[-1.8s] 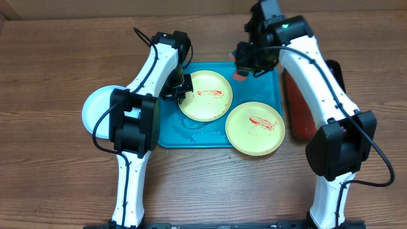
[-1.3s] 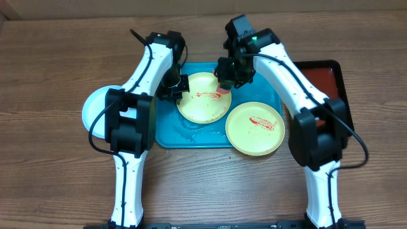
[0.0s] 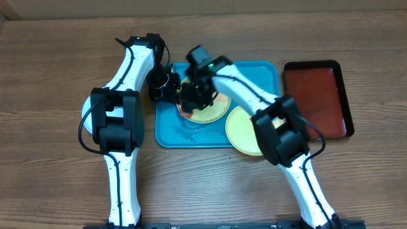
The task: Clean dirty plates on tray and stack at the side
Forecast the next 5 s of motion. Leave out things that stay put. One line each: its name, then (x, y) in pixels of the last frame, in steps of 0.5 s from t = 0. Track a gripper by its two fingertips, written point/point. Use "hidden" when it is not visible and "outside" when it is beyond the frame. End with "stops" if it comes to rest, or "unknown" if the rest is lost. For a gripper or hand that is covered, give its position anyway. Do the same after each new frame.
yellow plate: (204, 97) (212, 95) (212, 95) (211, 92) (211, 93) (209, 93) (205, 92) (203, 94) stops
pink sponge: (186, 107) (206, 105) (213, 100) (214, 95) (207, 104) (214, 99) (222, 89) (212, 94) (208, 100) (216, 99) (211, 97)
robot's right gripper: (186, 109)/(186, 109) (210, 107)/(210, 107) (218, 102)/(218, 102) (217, 93)/(217, 94) (201, 109)/(201, 109) (234, 97)/(234, 97) (222, 83)/(222, 83) (208, 91)/(208, 91) (208, 103)/(208, 103) (220, 97)/(220, 97) (210, 90)/(210, 90)

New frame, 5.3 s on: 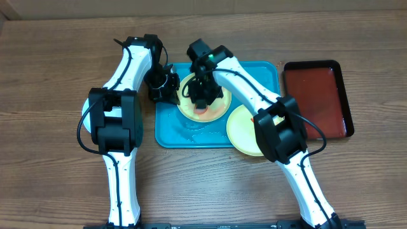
yellow plate: (204, 97) (205, 97) (202, 95) (198, 93) (195, 91) (190, 83) (185, 75) (186, 70) (193, 83) (181, 87) (143, 86)
pink sponge: (200, 105) (218, 102) (225, 94) (232, 85) (238, 76) (279, 64) (320, 52) (336, 48) stops
robot's left gripper: (179, 104)/(180, 104) (180, 103)/(180, 103) (181, 103)/(181, 103) (181, 103)/(181, 103) (168, 93)/(168, 93) (164, 81)/(164, 81) (165, 74)/(166, 74) (174, 67)/(174, 67) (168, 81)/(168, 81) (156, 83)/(156, 83) (70, 103)/(70, 103)
robot's right gripper: (199, 105)/(199, 105) (225, 101)/(225, 101) (208, 87)/(208, 87) (198, 114)/(198, 114) (241, 75)/(241, 75) (308, 49)/(308, 49) (339, 50)/(339, 50) stops

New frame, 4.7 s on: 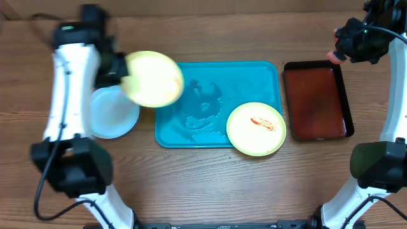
yellow plate: (153, 79) (137, 91) (121, 104) (111, 111) stops
yellow plate: (256, 129) (256, 129) (256, 129) (256, 129) (256, 129) (256, 129) (256, 129) (256, 129) (256, 129) (243, 120) (227, 108)
pink sponge: (336, 48) (336, 48) (336, 48) (336, 48) (336, 48) (336, 48) (336, 49) (336, 50) (336, 51) (315, 54) (287, 57)
robot's left gripper: (116, 84)/(116, 83) (69, 117)/(70, 117) (82, 131)/(92, 122) (83, 115)/(99, 103) (115, 90)/(135, 84) (163, 82)/(184, 81) (212, 99)/(233, 100) (222, 109)/(241, 108) (227, 119)/(237, 119) (233, 120)/(233, 120) (193, 103)/(193, 103)
robot's right gripper: (339, 50)/(339, 50) (339, 50)/(339, 50) (339, 50)/(339, 50) (339, 50)/(339, 50) (339, 50)/(339, 50) (339, 51)/(339, 51) (339, 52)/(339, 52) (339, 52)/(339, 52) (339, 53)/(339, 53) (339, 54)/(339, 54) (324, 52)/(324, 52)

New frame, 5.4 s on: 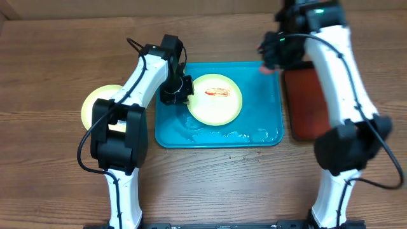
yellow plate: (214, 99) (214, 101) (215, 103) (215, 104) (217, 106) (219, 107) (224, 105) (231, 102) (238, 99) (229, 98) (214, 99)
pink sponge: (265, 60) (237, 86) (229, 95) (211, 101) (215, 104) (232, 101) (238, 101) (240, 101) (242, 102) (226, 104) (205, 109)
robot's left gripper: (188, 103)/(188, 103) (188, 105)/(188, 105) (189, 111)/(189, 111) (189, 112)/(189, 112) (191, 113)/(191, 113) (193, 113)/(193, 113) (190, 109)/(190, 109) (189, 108)/(189, 108) (191, 106)/(191, 106) (189, 105)/(192, 103) (188, 105)/(193, 102)
robot's right gripper: (266, 63)/(266, 63) (234, 88)/(234, 88) (231, 97)/(231, 97) (211, 98)/(211, 98) (208, 110)/(208, 110) (240, 99)/(240, 99) (218, 107)/(218, 107) (199, 112)/(199, 112) (243, 103)/(243, 103) (228, 102)/(228, 102) (202, 111)/(202, 111)

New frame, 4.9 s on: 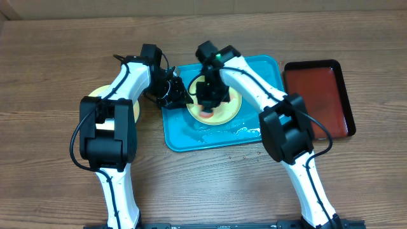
yellow plate: (214, 99) (214, 99) (218, 97) (218, 97) (218, 96) (216, 95) (214, 94) (205, 91) (196, 88) (195, 88) (194, 78)
pink sponge: (205, 108) (203, 110) (212, 107) (215, 103) (219, 99) (221, 93) (223, 87) (260, 78) (296, 69) (328, 69) (341, 72)
robot's left gripper: (188, 105)/(193, 102) (189, 108)/(196, 104) (194, 105)/(194, 105) (193, 105)/(194, 105) (193, 105)/(193, 105) (193, 105)/(193, 105) (190, 105)/(190, 105) (190, 105)/(190, 104) (170, 95)/(170, 95) (172, 89)/(172, 89) (178, 74)/(178, 74)
robot's right gripper: (205, 109)/(205, 109) (206, 109)/(206, 109) (218, 108)/(218, 108) (237, 87)/(237, 87) (215, 107)/(215, 107) (242, 97)/(242, 97) (221, 88)/(221, 88) (224, 103)/(224, 103) (275, 63)/(275, 63) (340, 69)/(341, 69) (345, 71)/(345, 71)

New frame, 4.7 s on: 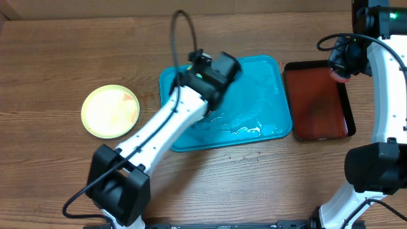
yellow plate: (197, 88) (191, 72) (191, 69) (200, 86) (180, 92) (126, 90) (102, 101) (106, 107) (108, 107) stops
pink sponge: (340, 71) (341, 73) (341, 73) (340, 73) (340, 72) (340, 70) (340, 70) (340, 70) (340, 70) (333, 80) (318, 102)
robot's left gripper: (176, 84)/(176, 84) (175, 70)/(175, 70) (176, 67)/(176, 67) (180, 71)/(180, 71) (157, 86)/(157, 86) (93, 104)/(93, 104) (77, 125)/(77, 124) (85, 128)/(85, 128) (90, 133)/(96, 123) (84, 115)/(99, 102) (105, 86)/(126, 78)
robot's right gripper: (345, 70)/(345, 70) (345, 72)/(345, 72) (345, 72)/(345, 72) (345, 72)/(345, 72) (344, 70)/(344, 70) (344, 67)/(344, 67) (344, 68)/(344, 69) (344, 69)/(344, 69) (344, 69)/(344, 69) (339, 73)/(341, 73) (316, 103)/(319, 103)

